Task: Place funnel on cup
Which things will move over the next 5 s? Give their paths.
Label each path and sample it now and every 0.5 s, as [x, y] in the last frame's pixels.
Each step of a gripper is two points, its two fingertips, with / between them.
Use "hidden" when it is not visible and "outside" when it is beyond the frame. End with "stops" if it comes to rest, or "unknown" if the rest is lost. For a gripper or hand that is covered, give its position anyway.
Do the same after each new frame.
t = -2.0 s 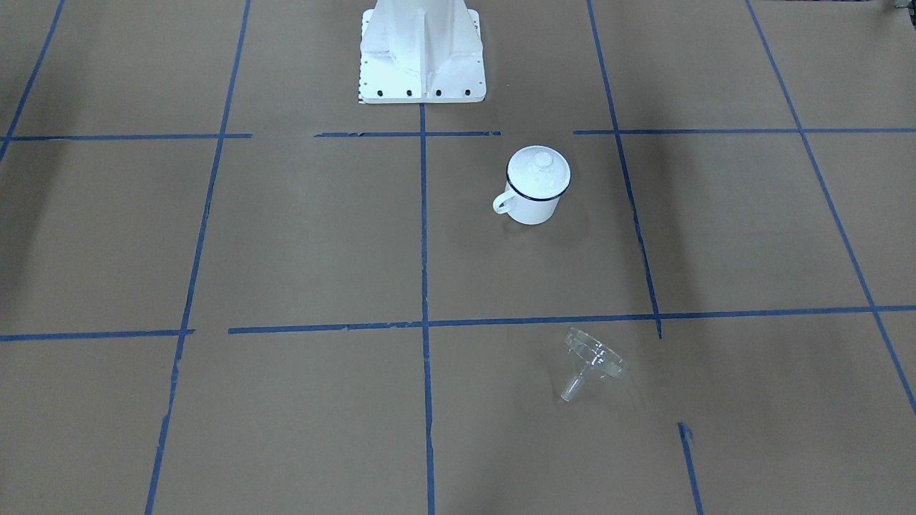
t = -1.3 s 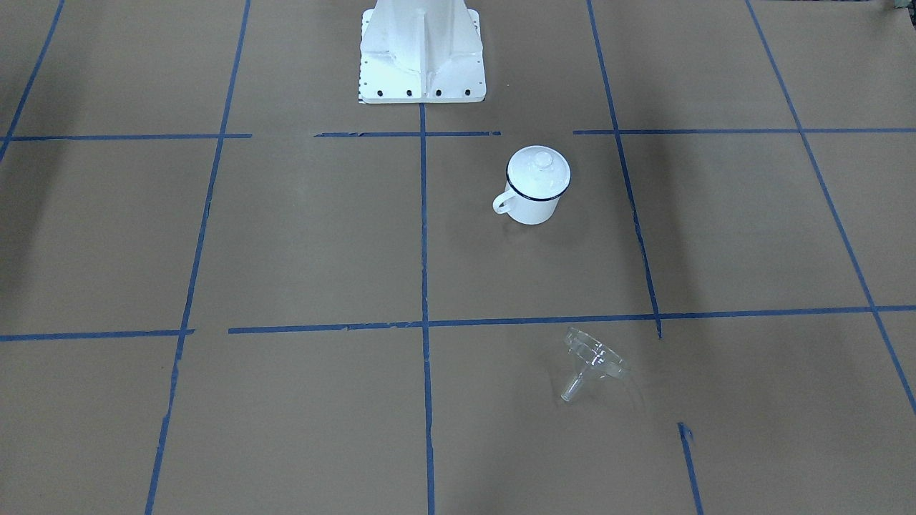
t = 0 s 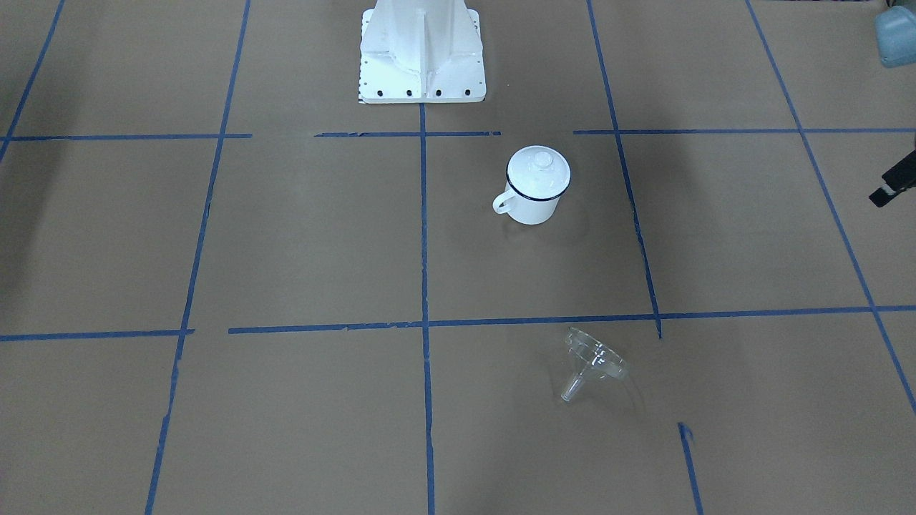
white round lid: [538, 170] [538, 170] [538, 170] [538, 170] [538, 170] [538, 170] [541, 170] [544, 170] [575, 171] [594, 177] [609, 184]
robot's left gripper: [844, 189]/[806, 203] [694, 184]/[658, 206] [596, 167]/[559, 194] [565, 157]/[530, 184] [565, 155]/[531, 181] [557, 152]/[526, 175] [549, 153]/[527, 169] [548, 154]/[535, 164] [579, 151]/[565, 161] [631, 161]/[617, 170] [636, 176]/[623, 185]

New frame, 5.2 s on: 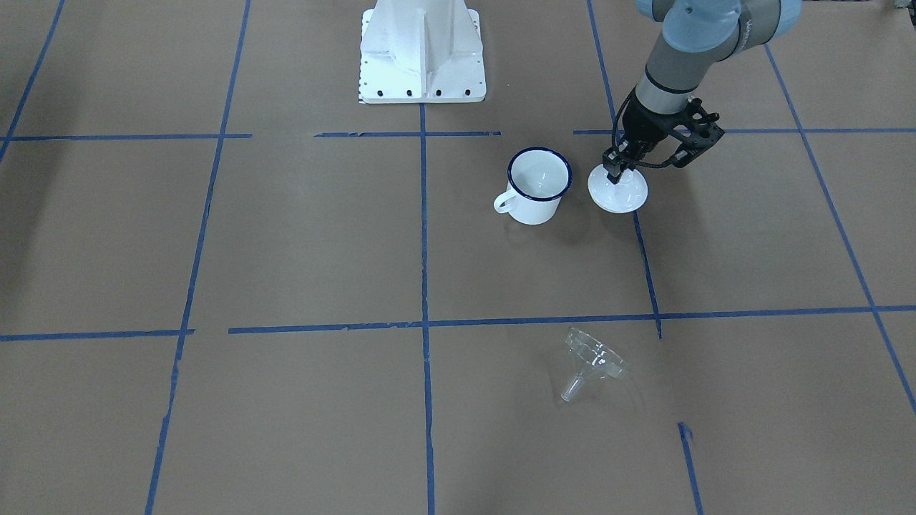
white round lid: [617, 187] [606, 179] [598, 173] stops
robot's left gripper: [624, 171]/[611, 180] [604, 158]/[592, 167] [605, 155]/[591, 166] [626, 144]/[594, 167] [643, 175]/[614, 200] [642, 234]/[624, 262] [640, 304]/[639, 330] [616, 321]/[616, 348] [601, 333]/[601, 357] [604, 349]/[604, 367] [605, 356]/[605, 370]

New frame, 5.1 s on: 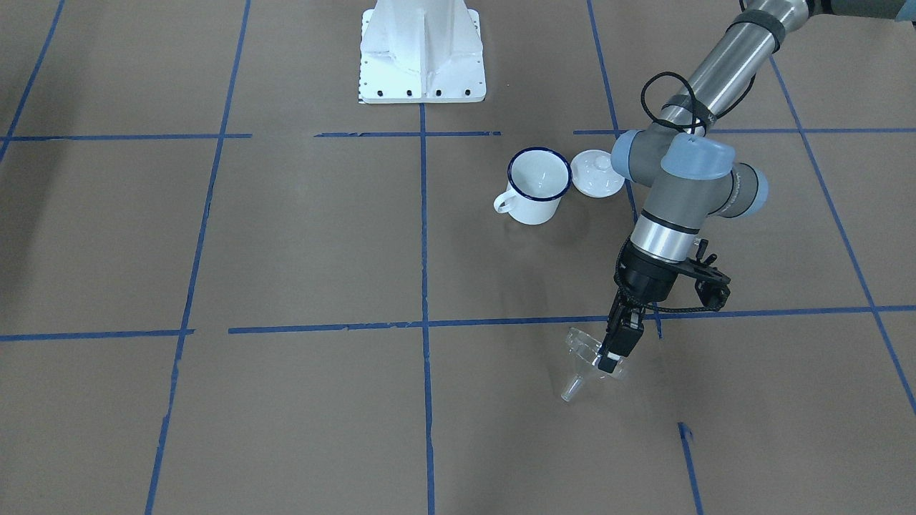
clear glass funnel: [593, 360] [593, 360] [596, 358] [593, 330] [578, 262] [563, 194] [552, 159] [545, 161] stops
robot's left gripper: [605, 357]/[605, 370] [603, 362]/[603, 369] [600, 369]/[600, 370] [603, 354]/[603, 356] [584, 260]/[584, 261] [557, 199]/[556, 200] [544, 178]/[543, 180] [538, 183]/[538, 184] [531, 188]/[530, 189] [531, 190]/[530, 192] [535, 180]/[523, 199]

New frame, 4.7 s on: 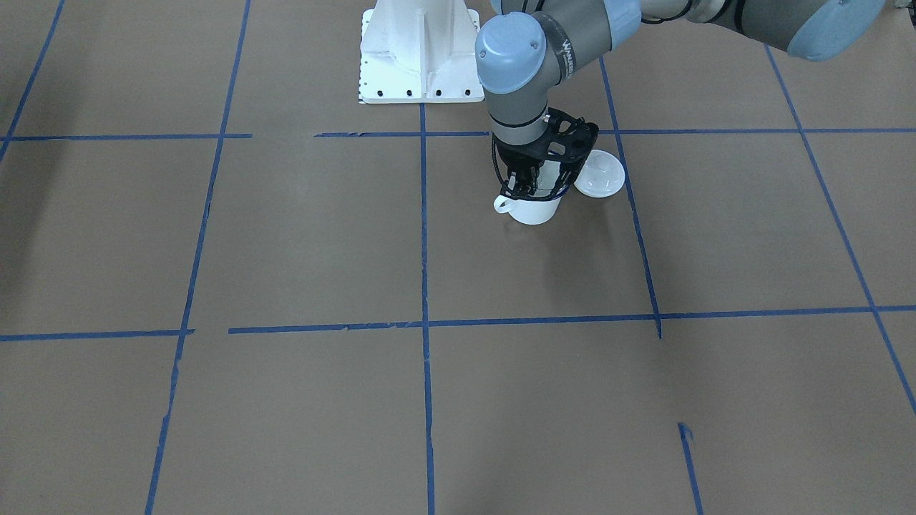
robot's left gripper: [531, 190]/[529, 193] [539, 173]/[520, 201] [599, 161]/[556, 192] [717, 195]/[662, 210] outside/[859, 213] outside outside outside stops

